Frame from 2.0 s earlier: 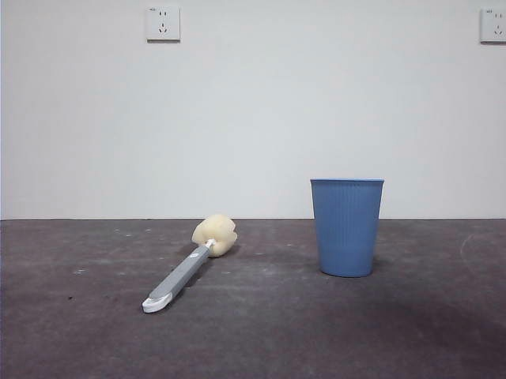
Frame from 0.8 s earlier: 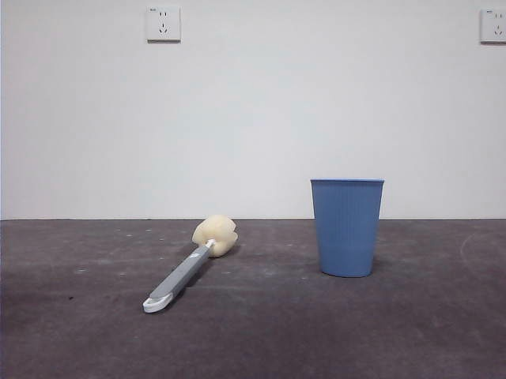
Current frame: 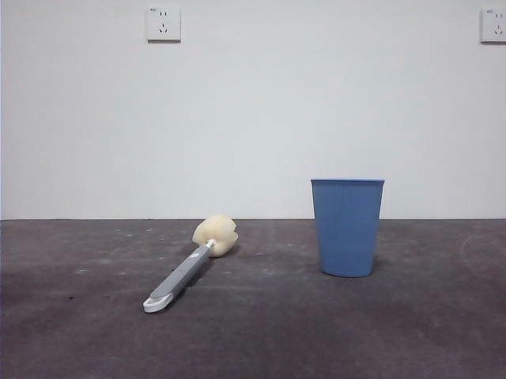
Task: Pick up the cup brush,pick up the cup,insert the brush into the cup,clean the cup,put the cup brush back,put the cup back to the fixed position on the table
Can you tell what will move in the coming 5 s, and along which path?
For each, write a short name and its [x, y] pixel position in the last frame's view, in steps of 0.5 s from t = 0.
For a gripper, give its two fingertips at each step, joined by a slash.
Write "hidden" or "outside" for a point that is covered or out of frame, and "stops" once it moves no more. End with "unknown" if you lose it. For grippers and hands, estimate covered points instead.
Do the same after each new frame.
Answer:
cup brush with grey handle and cream sponge head: [192, 261] [192, 261] [192, 261] [193, 261] [197, 247] [181, 181] [132, 104] [113, 78] [114, 76] [117, 77] [122, 93]
blue ribbed plastic cup: [347, 227] [347, 227] [347, 227] [347, 227] [347, 227] [347, 227] [347, 227] [347, 227] [348, 226] [354, 213] [366, 182]
left gripper: outside [24, 135]/[82, 97] [105, 231]/[177, 226] [135, 283]/[201, 293] [157, 268]/[177, 277] [134, 198]/[154, 206] [67, 120]/[83, 122] [38, 93]/[52, 93] [39, 92]/[54, 92] [38, 93]/[52, 93] [19, 109]/[31, 109]
right gripper: outside outside outside outside outside outside [338, 197]/[416, 213] [327, 210]/[399, 223] [317, 221]/[378, 229] [323, 216]/[371, 220] [345, 199]/[385, 192]

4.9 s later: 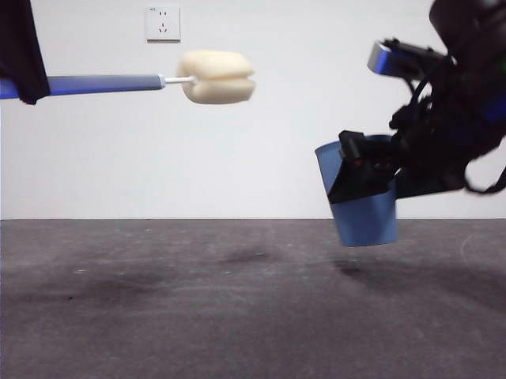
cup brush with grey handle and cream sponge head: [119, 83] [132, 118] [149, 133] [192, 154] [152, 169] [186, 168] [180, 173] [109, 135] [98, 105] [146, 161] [172, 240]
blue ribbed plastic cup: [361, 189] [381, 162] [368, 149] [341, 148] [342, 151] [340, 150] [336, 149] [337, 148] [360, 72] hidden hidden
left gripper: [25, 100]/[37, 100] [5, 131]/[16, 131] [13, 146]/[26, 146] [98, 166]/[110, 170] [11, 185]/[25, 189] [79, 185]/[93, 189] [72, 191]/[86, 196] [15, 146]/[20, 150] [37, 120]/[47, 125] [104, 182]/[124, 190] [140, 262]/[162, 271]
right gripper: [330, 200]/[381, 196] [380, 197]/[396, 181] [381, 191]/[366, 167] [363, 193]/[336, 162] [364, 197]/[334, 165] [363, 197]/[333, 164] [359, 199]/[330, 165] [351, 197]/[338, 169] [338, 90]/[378, 79] outside outside

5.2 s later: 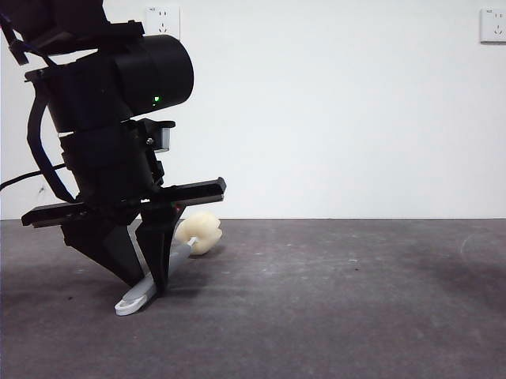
blue ribbed plastic cup: hidden [419, 0] [362, 80] [341, 191] [350, 225] [353, 228] stops
left gripper: [139, 284]/[162, 293] [117, 281]/[178, 281] [88, 176]/[153, 169] [22, 84]/[83, 64] [19, 85]/[80, 66] [19, 85]/[80, 67] [21, 87]/[76, 68] [31, 86]/[68, 69] [37, 77]/[47, 77] [26, 62]/[36, 62] outside
right gripper: outside outside [320, 80]/[397, 89] [306, 199]/[363, 202] [318, 233]/[372, 235] [318, 250]/[383, 247] [348, 184]/[418, 195] [425, 38]/[486, 80] [490, 31]/[504, 75] stops

